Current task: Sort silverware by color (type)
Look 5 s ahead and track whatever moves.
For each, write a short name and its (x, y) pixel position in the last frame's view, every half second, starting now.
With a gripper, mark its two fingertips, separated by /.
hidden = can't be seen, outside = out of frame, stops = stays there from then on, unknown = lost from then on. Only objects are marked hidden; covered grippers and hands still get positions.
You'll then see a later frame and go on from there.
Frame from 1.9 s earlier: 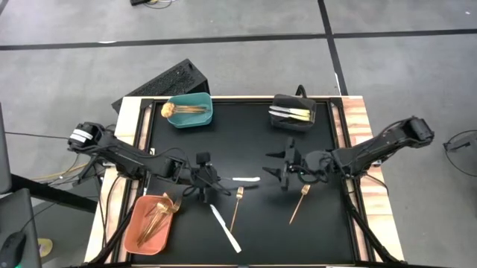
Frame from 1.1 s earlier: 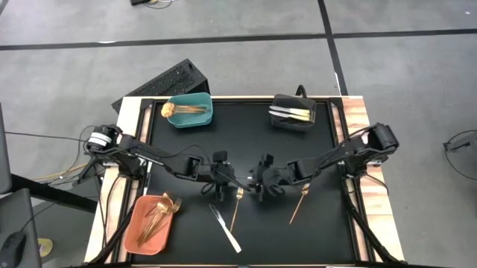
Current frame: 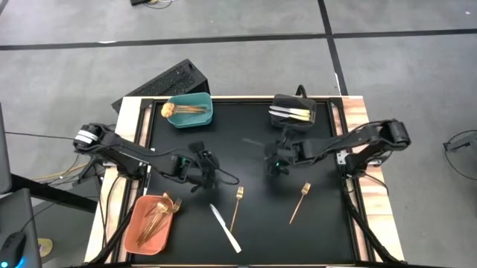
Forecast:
silver knife with cream handle: (267, 146) (277, 130) (286, 113) (290, 112) stops
silver knife with cream handle: (148, 173) (148, 173) (148, 173) (148, 173) (148, 173) (148, 173) (148, 173) (148, 173) (148, 173) (154, 176) (163, 182)
left gripper: (214, 160)/(211, 173) (205, 164)/(200, 176) (196, 168)/(189, 179) (194, 164)/(186, 175) (173, 161)/(162, 167) (162, 159)/(149, 161) (157, 159)/(146, 159) (155, 160)/(147, 160) (153, 161)/(149, 161) (159, 163)/(156, 163) (172, 168)/(168, 167)
right gripper: (266, 144)/(265, 147) (275, 128)/(274, 131) (284, 111)/(283, 114) (285, 107)/(283, 118) (268, 126)/(266, 136) (254, 142)/(252, 150) (250, 148)/(247, 156) (249, 150)/(247, 157) stops

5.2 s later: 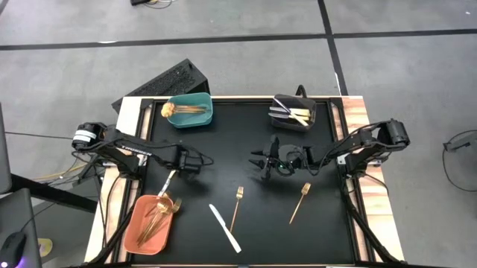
silver knife with cream handle: (167, 184) (167, 183) (189, 175) (202, 174) (205, 176) (207, 176) (213, 176) (227, 167) (247, 149) (270, 127) (288, 111)
left gripper: (177, 170)/(173, 168) (174, 176)/(171, 173) (196, 170)/(196, 171) (209, 170)/(210, 173) (203, 174)/(204, 177) (195, 176)/(196, 179) (198, 169)/(196, 182) (197, 160)/(192, 178) (197, 159)/(194, 174) (201, 162)/(203, 174) (206, 165)/(213, 175)
right gripper: (250, 153)/(248, 160) (250, 154)/(249, 162) (249, 157)/(247, 165) (249, 163)/(247, 171) (234, 165)/(233, 175) (215, 170)/(215, 177) (210, 174)/(210, 177) (230, 166)/(230, 169) (255, 148)/(255, 151) (275, 127)/(274, 130) (292, 109)/(290, 115)

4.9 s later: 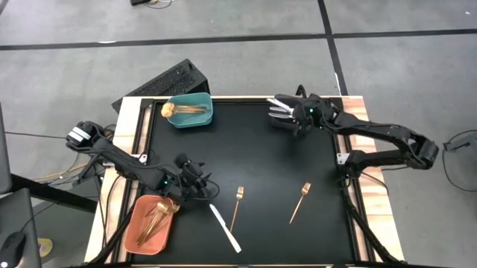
silver knife with white handle: (225, 229) (225, 229) (225, 229) (225, 229) (228, 223) (233, 213) (236, 207) (240, 205) (245, 201) (253, 175) (275, 136)
gold fork: (236, 208) (236, 208) (236, 208) (236, 208) (240, 203) (246, 193) (248, 192) stops
left gripper: (204, 164)/(211, 174) (211, 174)/(216, 187) (217, 198)/(213, 208) (220, 214)/(213, 220) (223, 214)/(218, 218) (225, 209)/(224, 212) (227, 204)/(227, 207) (228, 201)/(228, 205) (229, 196)/(229, 205) (231, 195)/(231, 202) (220, 178)/(220, 183)
right gripper: (291, 110)/(290, 113) (289, 115)/(287, 124) (278, 141)/(277, 149) (275, 162)/(272, 168) (270, 170)/(267, 176) (259, 178)/(257, 184) (241, 197)/(241, 207) (239, 199)/(239, 206) (240, 198)/(239, 201) (251, 173)/(251, 176) (276, 135)/(275, 138)

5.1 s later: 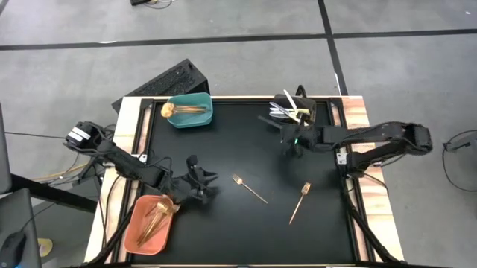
silver knife with white handle: (280, 127) (287, 117) (291, 110) stops
gold fork: (250, 189) (250, 189) (250, 189) (250, 189) (250, 189) (250, 189) (250, 188) (255, 172) (255, 166) (251, 165) (248, 165)
left gripper: (217, 173)/(218, 178) (217, 169)/(219, 173) (217, 166)/(219, 170) (217, 166)/(218, 170) (218, 169)/(219, 173) (217, 172)/(218, 176) (216, 171)/(217, 175) (219, 164)/(223, 172) (226, 152)/(230, 163) (228, 149)/(232, 160) (229, 145)/(234, 154)
right gripper: (282, 127)/(280, 130) (288, 116)/(286, 120) (285, 121)/(283, 126) (268, 149)/(265, 156) (256, 173)/(254, 179) (245, 182)/(241, 191) (247, 184)/(245, 188) (251, 165)/(249, 167) (251, 159)/(249, 160) (246, 158)/(245, 160) (243, 157)/(241, 159)

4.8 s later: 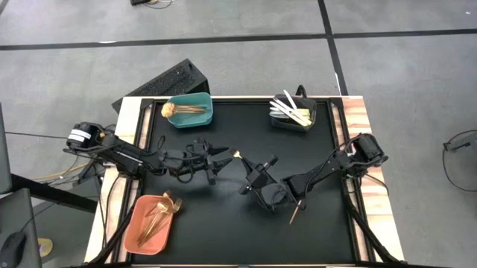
gold fork: (248, 165) (247, 164) (244, 163) (191, 174) (159, 202) (155, 221) stops
gold fork: (300, 203) (300, 203) (300, 203) (300, 203) (300, 203) (300, 203) (300, 203) (300, 203) (292, 201) (274, 196) (259, 193)
left gripper: (229, 148)/(233, 159) (230, 145)/(233, 151) (232, 148)/(232, 150) (196, 163)/(195, 165) (164, 190)/(161, 190) (172, 204)/(169, 205) (196, 192)/(196, 199) (220, 181)/(222, 193) (226, 183)/(228, 195) (240, 186)/(241, 198) (252, 190)/(250, 202)
right gripper: (243, 157)/(241, 159) (242, 157)/(240, 159) (240, 157)/(238, 159) (250, 155)/(245, 161) (254, 159)/(248, 165) (264, 172)/(260, 180) (280, 187)/(281, 193) (296, 201)/(303, 206) (290, 200)/(292, 203) (273, 194)/(273, 197) (254, 191)/(254, 194)

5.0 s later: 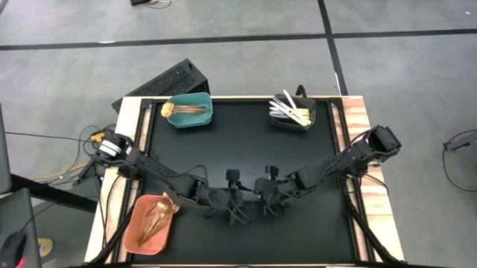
gold fork: (259, 193) (256, 191) (256, 191) (253, 192) (251, 191) (250, 190) (246, 188) (229, 186) (212, 185) (174, 203) (167, 213)
left gripper: (252, 190)/(250, 202) (247, 180)/(245, 190) (244, 185)/(243, 189) (243, 186)/(242, 190) (243, 187)/(242, 190) (242, 186)/(242, 189) (239, 186)/(239, 189) (221, 188)/(222, 190) (203, 189)/(205, 191) (166, 208)/(168, 210) (159, 217)/(162, 221)
right gripper: (254, 191)/(254, 194) (251, 189)/(251, 192) (250, 188)/(250, 191) (254, 191)/(253, 194) (254, 191)/(252, 194) (251, 189)/(251, 192) (252, 185)/(251, 189) (261, 174)/(260, 181) (271, 164)/(269, 173) (267, 165)/(269, 175) (267, 165)/(269, 175)

